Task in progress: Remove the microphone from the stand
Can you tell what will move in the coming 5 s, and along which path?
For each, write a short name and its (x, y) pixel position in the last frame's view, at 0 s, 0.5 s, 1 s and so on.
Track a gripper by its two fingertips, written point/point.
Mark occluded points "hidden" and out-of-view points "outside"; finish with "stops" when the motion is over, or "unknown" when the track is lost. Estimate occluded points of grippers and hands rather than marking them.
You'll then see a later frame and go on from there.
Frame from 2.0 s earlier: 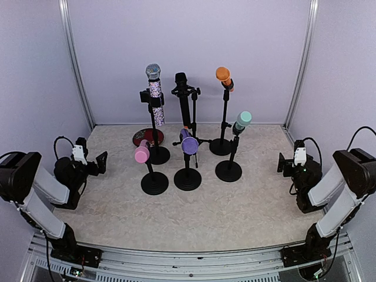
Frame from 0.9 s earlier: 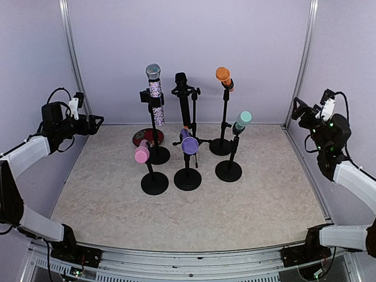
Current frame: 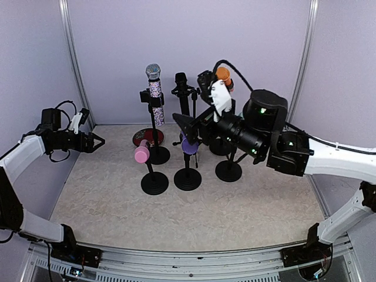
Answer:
pink microphone: (143, 152) (143, 152) hidden hidden hidden hidden hidden hidden hidden (159, 156) (163, 160)
short black round-base stand: (152, 173) (152, 173) (152, 173) (151, 173) (144, 174) (133, 175) (132, 178) (141, 178) (150, 179) stops
robot's left gripper: (90, 139)/(104, 142) (92, 141)/(105, 146) (94, 141)/(105, 147) (106, 143)/(117, 152) (118, 149)/(127, 158) (125, 157)/(131, 162) (129, 159)/(131, 161) (135, 158)/(137, 160) (147, 160)/(149, 162) stops
robot's right gripper: (173, 116)/(200, 96) (134, 166)/(154, 140) (129, 164)/(144, 145) (134, 155)/(143, 144) (128, 150)/(137, 141) (118, 151)/(129, 142) (119, 149)/(130, 141) (128, 153)/(138, 143) (141, 160)/(151, 150) (146, 164)/(157, 153) (148, 167)/(158, 156)

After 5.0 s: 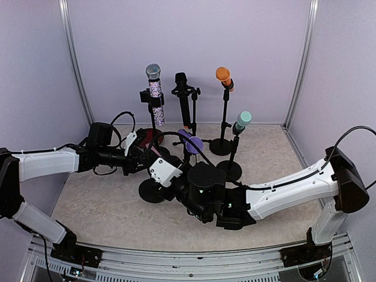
pink microphone: (163, 160) (150, 153) (146, 149) (126, 161) (106, 171) (99, 168) (92, 170) (88, 170) stops
short black round-base stand: (151, 177) (144, 171) (144, 171) (144, 171) (144, 171) (144, 171) (144, 171) (144, 171) (150, 176) (164, 188) (180, 200)
robot's left gripper: (150, 159)/(152, 163) (140, 154)/(142, 157) (117, 149)/(128, 163) (99, 158)/(102, 181) (108, 172)/(107, 187) (97, 169)/(99, 176) (89, 174)/(93, 178) (84, 167)/(92, 174) (84, 160)/(95, 171) (86, 151)/(97, 161) (88, 148)/(99, 160)
robot's right gripper: (148, 167)/(158, 156) (147, 155)/(162, 141) (138, 148)/(152, 136) (109, 170)/(117, 161) (101, 173)/(108, 164) (115, 177)/(132, 161) (126, 174)/(144, 162) (133, 168)/(148, 160) (136, 161)/(141, 158) (137, 169)/(141, 166) (172, 189)/(177, 185)

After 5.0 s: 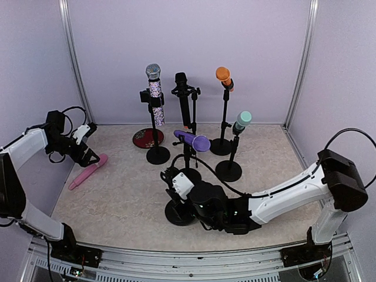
short black round-base stand: (177, 200) (234, 189) (265, 164) (266, 150) (262, 145) (258, 141) (258, 141) (258, 141) hidden (258, 141) (258, 141)
robot's left gripper: (87, 148)/(99, 160) (90, 142)/(101, 155) (91, 143)/(102, 155) (94, 143)/(105, 156) (96, 144)/(107, 158) (97, 144)/(108, 158) (98, 143)/(110, 156) (99, 143)/(110, 156) (101, 142)/(112, 155) (101, 141)/(112, 155) (104, 142)/(115, 156)
robot's right gripper: (168, 189)/(173, 185) (228, 177)/(234, 175) (268, 151)/(273, 151) (266, 131)/(270, 131) (257, 129)/(263, 129) (263, 107)/(285, 109) (244, 98)/(272, 93) (184, 148)/(211, 127) (189, 138)/(215, 120) (184, 151)/(208, 132) (187, 148)/(205, 134)

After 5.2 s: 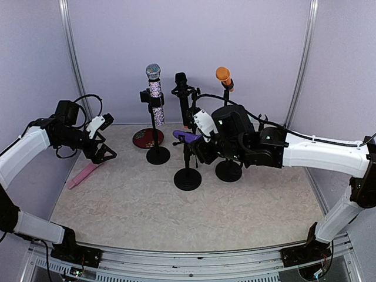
purple microphone: (193, 139) (192, 139) (185, 139) (178, 139) (143, 143) (138, 140) (137, 140) (139, 141) (147, 142) (156, 140) (163, 136)
short black round-base stand: (187, 168) (187, 168) (182, 168) (176, 167) (141, 174) (137, 170) (135, 169) (130, 169) (129, 171) (127, 171) (125, 168)
robot's left gripper: (105, 141)/(116, 155) (111, 145)/(122, 160) (115, 146)/(124, 161) (126, 148)/(135, 163) (129, 148)/(136, 159) (130, 149)/(135, 154) (131, 150)/(135, 154) (130, 150)/(134, 153) (137, 151)/(139, 155) (136, 148)/(138, 151) (125, 144)/(131, 149)
robot's right gripper: (190, 145)/(203, 134) (188, 143)/(203, 132) (188, 143)/(200, 138) (177, 142)/(187, 138) (140, 145)/(150, 140) (135, 144)/(146, 140) (132, 144)/(142, 141) (131, 143)/(141, 141) (145, 146)/(155, 144) (159, 147)/(170, 145) (168, 140)/(179, 137)

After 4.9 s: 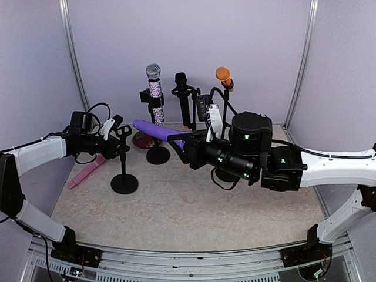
purple microphone: (164, 134) (154, 148) (120, 163) (110, 166) (93, 167) (76, 173) (76, 180) (76, 188) (76, 192) stops
short black round-base stand: (124, 167) (130, 174) (130, 175) (130, 175) (130, 175) (130, 175) (130, 175) (130, 175) (131, 173) (134, 171) (163, 179)
robot's left gripper: (126, 146)/(129, 149) (112, 141)/(121, 156) (116, 149)/(117, 172) (115, 167)/(114, 176) (96, 160)/(97, 168) (69, 180)/(72, 185) (69, 186)/(74, 192) (74, 186)/(82, 195) (75, 171)/(84, 184) (75, 164)/(85, 178) (80, 158)/(89, 172)
robot's right gripper: (169, 138)/(180, 136) (159, 153)/(170, 148) (122, 163)/(130, 157) (116, 167)/(123, 162) (124, 159)/(141, 148) (137, 148)/(157, 136) (134, 155)/(155, 142) (121, 156)/(140, 142) (120, 159)/(135, 145) (119, 155)/(123, 151) (147, 159)/(152, 155)

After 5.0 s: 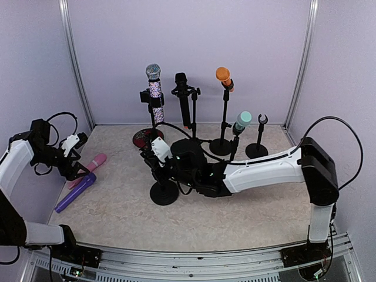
mint green microphone: (241, 122) (241, 122) (241, 122) (241, 122) (241, 122) (241, 122) (241, 122) (241, 122) (240, 122) (233, 122) (204, 121)
short black round-base stand: (160, 179) (213, 181) (250, 173) (266, 163) (272, 157) stops
short black round-base stand: (230, 159) (230, 159) (230, 159) (230, 159) (230, 159) (230, 159) (230, 159) (230, 159) (230, 159) (227, 160) (207, 168)
robot's left gripper: (80, 158)/(89, 172) (90, 152)/(98, 167) (95, 149)/(104, 162) (97, 148)/(106, 159) (97, 147)/(106, 158) (97, 141)/(106, 153) (95, 138)/(105, 150) (92, 134)/(102, 147) (91, 134)/(101, 148) (92, 137)/(102, 151) (101, 144)/(110, 155)
robot's right gripper: (147, 159)/(152, 155) (216, 150)/(221, 147) (256, 137)/(261, 136) (273, 129)/(278, 129) (279, 124)/(283, 124) (276, 106)/(300, 106) (244, 118)/(269, 104) (229, 134)/(248, 121) (233, 122)/(247, 114) (229, 120)/(239, 114) (185, 126)/(195, 116)

